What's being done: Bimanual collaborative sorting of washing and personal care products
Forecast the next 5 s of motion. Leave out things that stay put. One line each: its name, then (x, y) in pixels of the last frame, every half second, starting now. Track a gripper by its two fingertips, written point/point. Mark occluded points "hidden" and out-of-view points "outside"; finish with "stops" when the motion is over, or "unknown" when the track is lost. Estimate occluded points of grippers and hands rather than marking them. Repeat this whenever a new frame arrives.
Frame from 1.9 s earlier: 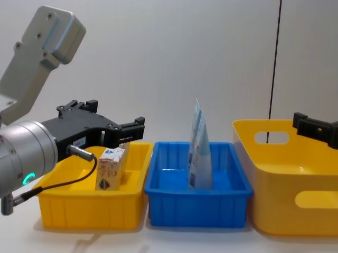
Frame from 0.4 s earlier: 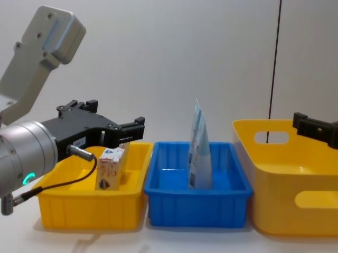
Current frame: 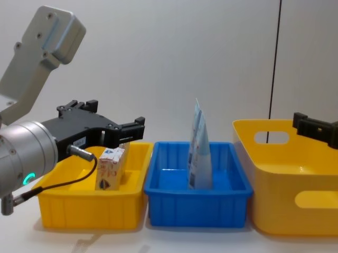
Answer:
white carton with red floral print: (109, 176) (109, 176) (109, 176) (109, 176) (109, 176) (109, 176) (109, 176) (109, 176) (108, 175) (106, 174) (100, 167)
left gripper: (93, 106)/(141, 125) (95, 122)/(142, 140) (95, 141)/(139, 160) (88, 145)/(132, 163) (81, 148)/(125, 165) (81, 150)/(124, 166) (85, 152)/(128, 165) (89, 153)/(129, 165) (92, 155)/(126, 165) (97, 157)/(122, 164) (95, 151)/(114, 156)

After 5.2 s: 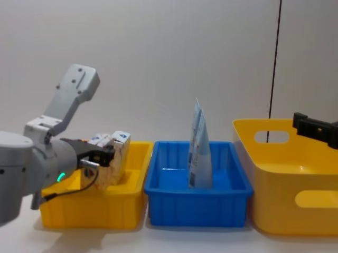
white carton with red floral print: (97, 164) (88, 136) (93, 111) (104, 94) (115, 86) (126, 97) (123, 133) (102, 166) (100, 166) stops
left gripper: (91, 147)/(111, 152) (83, 116)/(102, 122) (90, 89)/(109, 96) (101, 67)/(119, 79) (113, 57)/(130, 69) (125, 61)/(140, 76) (125, 89)/(137, 108) (111, 121)/(119, 141) (110, 123)/(118, 142) stops

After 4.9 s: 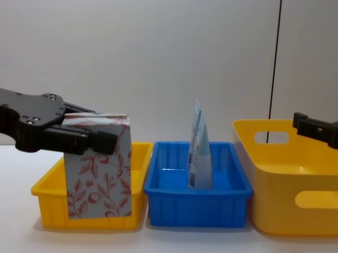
right gripper: (296, 120)/(337, 114) (287, 114)/(330, 108) (276, 109)/(314, 102) (261, 108)/(290, 100) (244, 117)/(262, 106) (226, 142)/(231, 122) (193, 182)/(188, 149) (154, 201)/(153, 162) (158, 201)/(157, 162) (171, 200)/(168, 161) (162, 198)/(162, 159)

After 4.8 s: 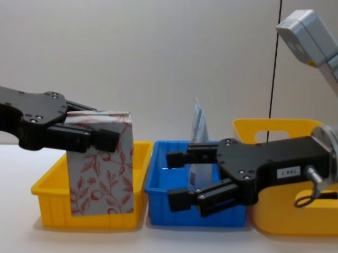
white carton with red floral print: (100, 163) (100, 163) (100, 163) (100, 163) (100, 163) (100, 163) (100, 160) (103, 155) (130, 147) (163, 135) (203, 117)
left gripper: (112, 123)/(118, 142) (112, 123)/(118, 142) (112, 123)/(118, 142) (112, 123)/(118, 142) (112, 123)/(118, 142) (112, 123)/(118, 142) (116, 123)/(118, 146) (118, 120)/(115, 152) stops
right gripper: (169, 200)/(167, 161) (151, 196)/(154, 156) (131, 195)/(138, 156) (112, 195)/(123, 157) (96, 192)/(108, 159) (86, 186)/(95, 163) (87, 178)/(96, 160) (90, 174)/(100, 156) (118, 165)/(125, 148) (150, 152)/(156, 137) (189, 132)/(196, 121)

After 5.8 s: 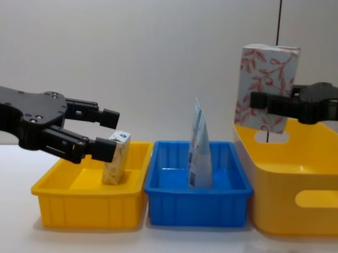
white carton with red floral print: (266, 88) (290, 89) (308, 92) (322, 100) (322, 108) (312, 108) (304, 105) (295, 103) (296, 146) (310, 188) (310, 188)
right gripper: (251, 100)/(260, 94) (275, 99)/(287, 95) (294, 101)/(308, 98) (308, 107)/(323, 104) (307, 116)/(323, 114) (298, 116)/(314, 114) (290, 111)/(306, 110) (282, 110)/(298, 108) (273, 110)/(302, 108) (265, 104)/(307, 101) (267, 88)/(310, 84)

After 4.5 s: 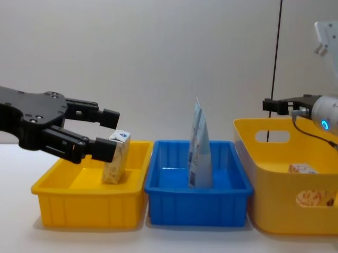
right gripper: (265, 104)/(307, 101) (267, 88)/(310, 84) (262, 87)/(308, 84) (241, 103)/(288, 98) (221, 119)/(268, 113) (203, 128)/(250, 120) (198, 132)/(244, 123) (197, 136)/(241, 126) (193, 139)/(237, 129) (193, 140)/(232, 130) (195, 139)/(225, 131)

